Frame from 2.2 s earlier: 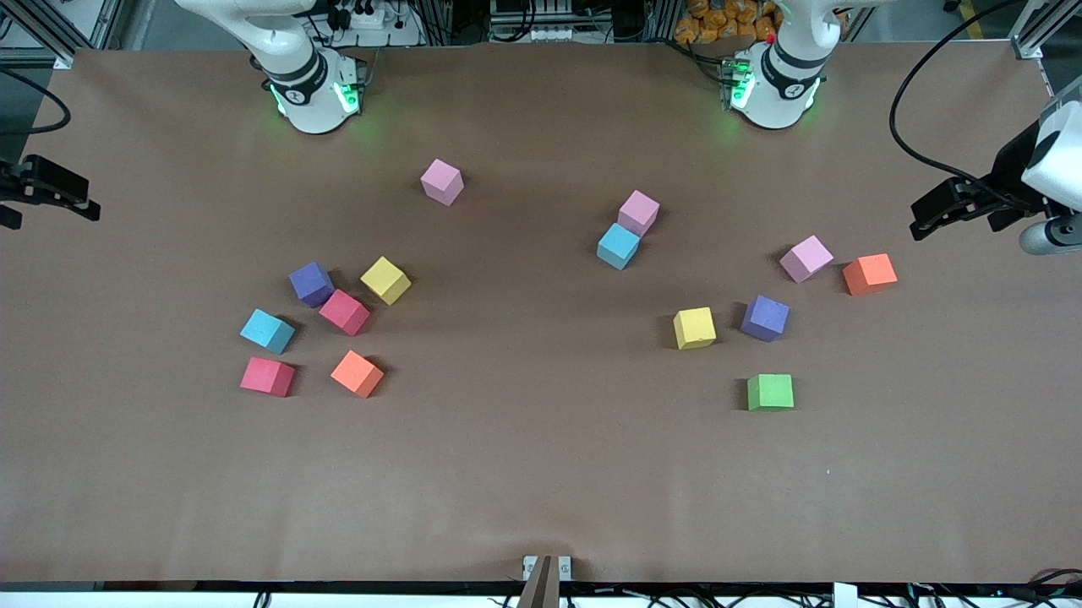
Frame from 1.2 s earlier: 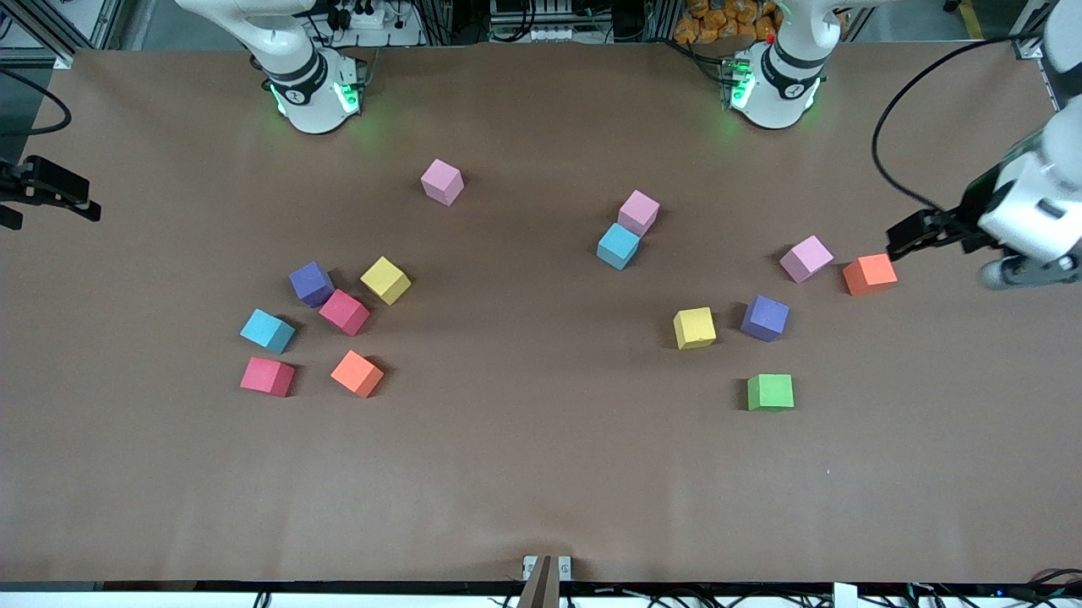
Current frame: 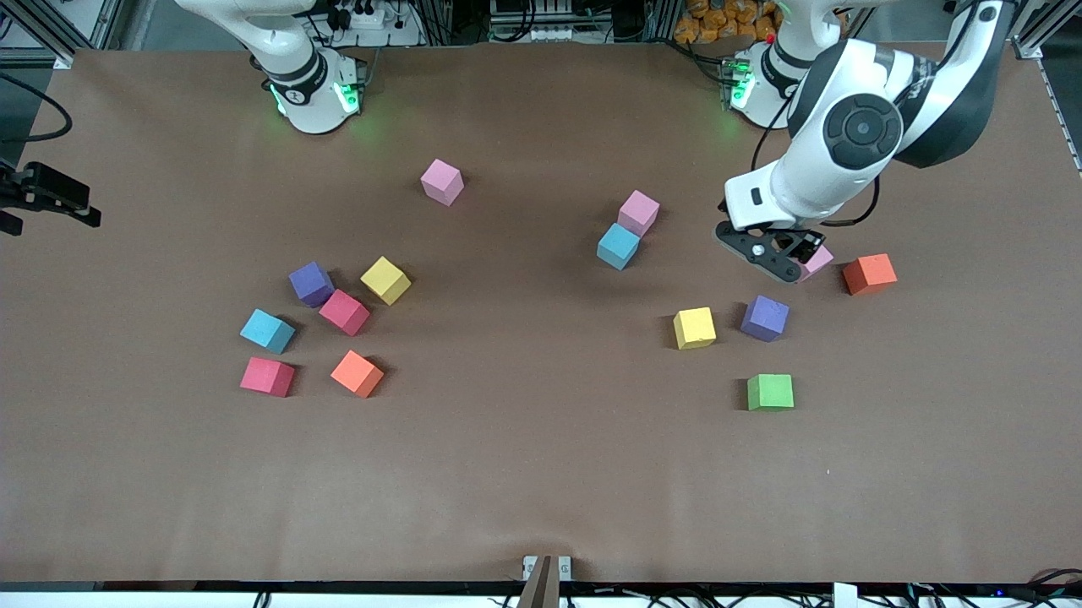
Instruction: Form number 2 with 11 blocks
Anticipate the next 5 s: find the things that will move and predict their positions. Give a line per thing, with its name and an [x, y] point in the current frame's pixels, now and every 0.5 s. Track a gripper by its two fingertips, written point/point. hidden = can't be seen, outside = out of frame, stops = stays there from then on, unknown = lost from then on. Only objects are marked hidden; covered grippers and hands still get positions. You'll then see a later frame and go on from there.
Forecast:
pink block: [637, 213] [637, 213] [637, 213] [637, 213] [637, 213] [637, 213] [637, 213] [637, 213] [636, 211] [623, 201] [596, 186]
robot's left gripper: [731, 225]/[779, 254] [681, 204]/[724, 232] [654, 203]/[695, 227] [619, 194]/[661, 213] [613, 193]/[651, 213] [620, 194]/[658, 212] [622, 198]/[660, 215] [621, 199]/[659, 216] [620, 197]/[657, 215] [625, 200]/[648, 211] [607, 194]/[630, 197]
robot's right gripper: [25, 228]/[98, 221] [35, 231]/[108, 222] [33, 235]/[106, 225] [36, 237]/[109, 227] [70, 251]/[140, 239] [159, 278]/[225, 261] [191, 287]/[253, 267] [217, 293]/[273, 276] [212, 319]/[267, 300] [263, 357]/[315, 337] [296, 369]/[342, 346]

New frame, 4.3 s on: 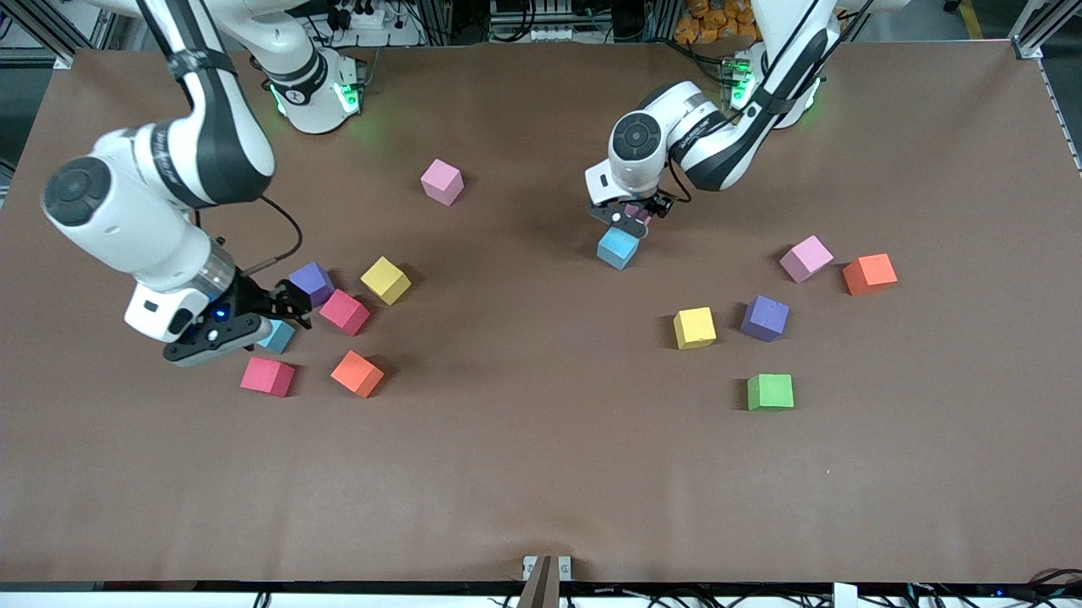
pink block: [634, 208] [607, 192] [580, 177] [555, 164] [544, 169] stops
orange block: [357, 375] [357, 375] [357, 375] [356, 375] [354, 375] [354, 375] [360, 370] [363, 370] [364, 370] [367, 369] [375, 334]
robot's left gripper: [624, 199]/[651, 212] [621, 201]/[644, 208] [577, 170]/[600, 172] [541, 149]/[564, 150] [528, 162]/[551, 163] [524, 163]/[552, 164] [515, 162]/[556, 163] [548, 188]/[594, 183] [605, 238]/[648, 219] [618, 248]/[654, 219] [620, 263]/[648, 229]
robot's right gripper: [250, 344]/[304, 324] [286, 369]/[334, 348] [321, 374]/[364, 348] [340, 368]/[379, 340] [343, 368]/[379, 338] [317, 373]/[351, 339] [324, 377]/[358, 341] [339, 383]/[366, 344] [347, 386]/[371, 346] [355, 384]/[371, 358] [357, 345]/[377, 324]

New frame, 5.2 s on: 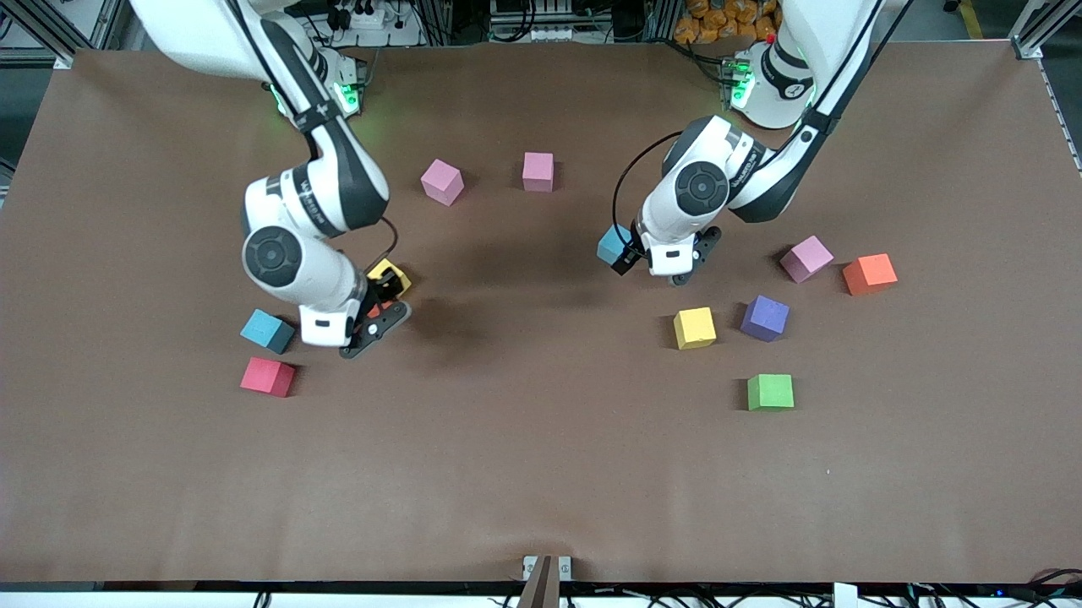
orange block: [380, 309] [422, 255] [463, 201] [486, 179] [494, 172] [498, 172] [507, 170] stops
light blue block: [619, 247] [619, 247] [619, 247] [619, 247] [619, 247] [620, 247] [623, 245] [622, 238] [618, 227] [615, 214] [605, 196]
robot's left gripper: [621, 264]/[646, 230] [614, 260]/[639, 227] [609, 255]/[633, 223] [608, 256]/[632, 224] [609, 257]/[631, 226] [613, 257]/[630, 234] [617, 260]/[630, 237] [618, 253]/[625, 229] [614, 238]/[617, 214] [615, 230]/[616, 206] [603, 208]/[604, 184]
robot's right gripper: [372, 319]/[394, 301] [424, 264]/[446, 248] [460, 207]/[475, 186] [489, 184]/[497, 161] [492, 182]/[497, 160] [494, 180]/[499, 158] [505, 177]/[509, 155] stops

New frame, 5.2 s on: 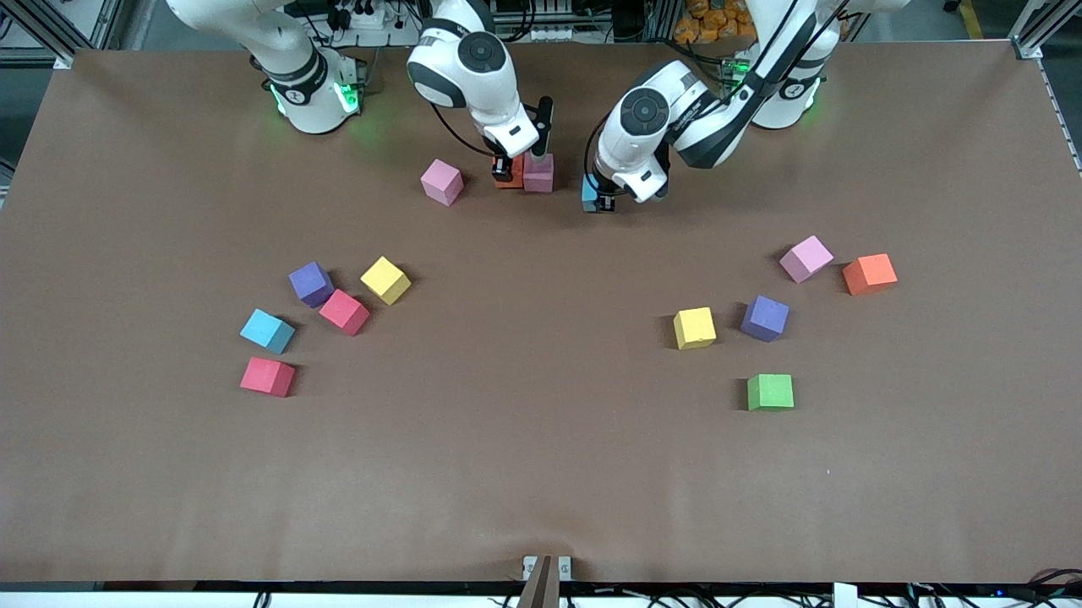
light blue block: [598, 191] [588, 185] [578, 178] [571, 173] stops
robot's left gripper: [599, 204]/[599, 181] [590, 197]/[590, 174] [583, 193]/[582, 170] [571, 184]/[571, 162] [572, 184]/[571, 162] [571, 184]/[571, 162] [568, 184]/[568, 162] [567, 187]/[566, 151] [562, 188]/[562, 150] [563, 184]/[563, 146] [591, 203]/[595, 162]
robot's right gripper: [508, 179]/[512, 156] [507, 181]/[512, 155] [504, 183]/[509, 157] [481, 190]/[490, 162] [453, 180]/[468, 150] [397, 220]/[433, 181] [289, 233]/[344, 199] [174, 223]/[233, 200] [212, 273]/[261, 250] [240, 307]/[279, 279] [290, 304]/[322, 274]

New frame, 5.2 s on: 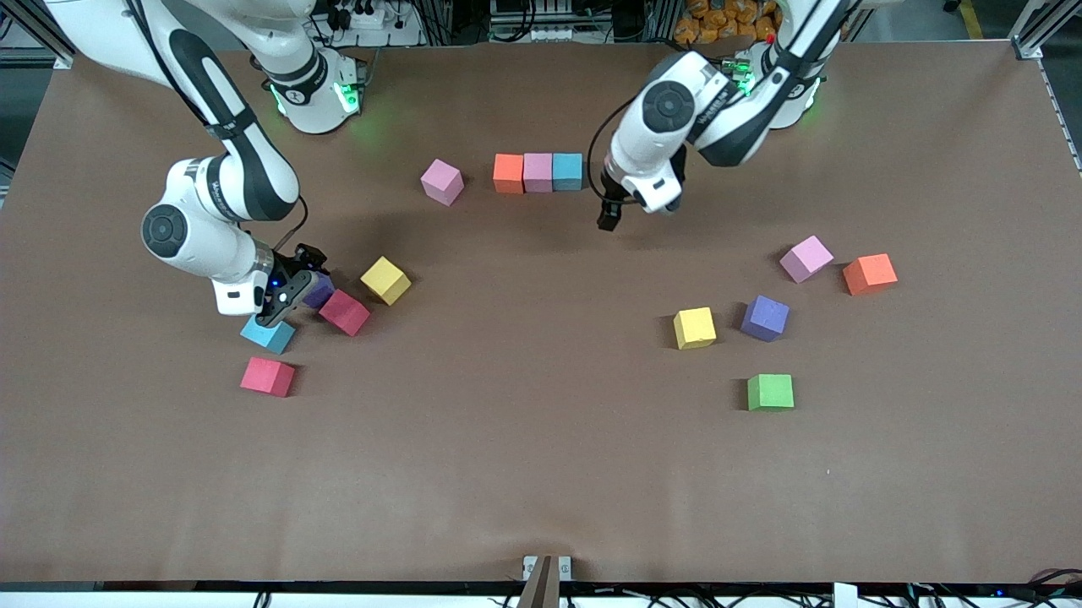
purple block: [313, 287] [312, 287] [311, 287] [314, 289] [313, 287] [312, 285] [347, 264] [401, 235] [485, 219] [536, 213] hidden
robot's left gripper: [603, 223]/[609, 182] [633, 272]/[644, 228] [669, 313]/[689, 274] [679, 319]/[712, 288] [687, 318]/[729, 301] [685, 318]/[728, 306] [680, 319]/[725, 308] [673, 326]/[717, 316] stops
robot's right gripper: [293, 304]/[323, 272] [295, 296]/[325, 266] [283, 290]/[316, 266] [300, 301]/[330, 270] [293, 307]/[320, 273] [300, 297]/[316, 277] [304, 273]/[323, 253] [389, 238]/[410, 223] [473, 220]/[497, 209] [524, 224]/[549, 220] [544, 221]/[568, 220]

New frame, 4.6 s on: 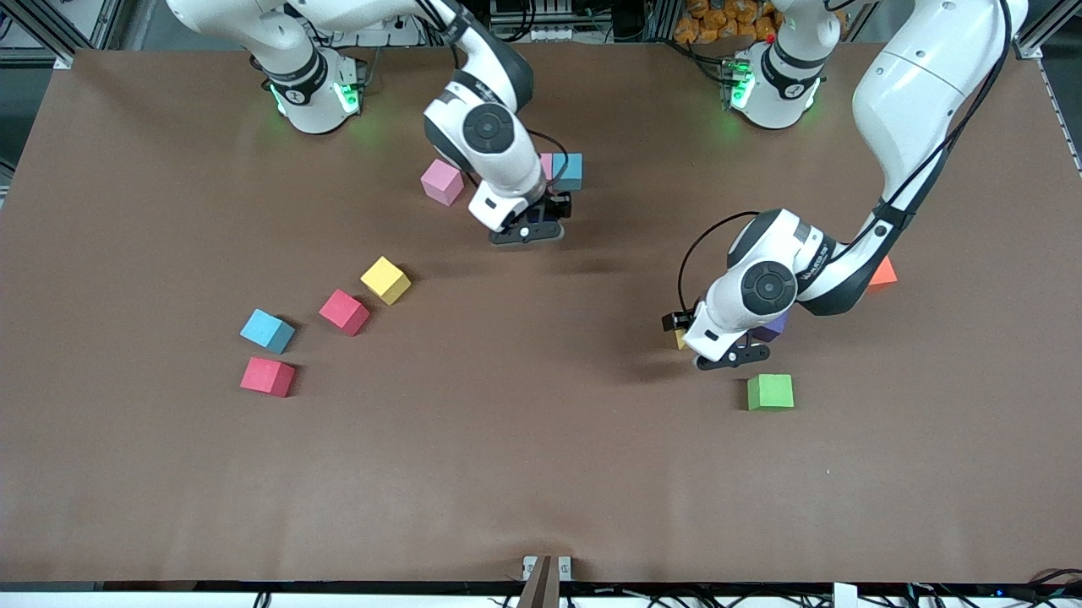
robot's right gripper: [530, 225]/[554, 222] [545, 220]/[568, 219] [544, 218]/[567, 219] [547, 216]/[570, 217] [552, 207]/[575, 209] stops

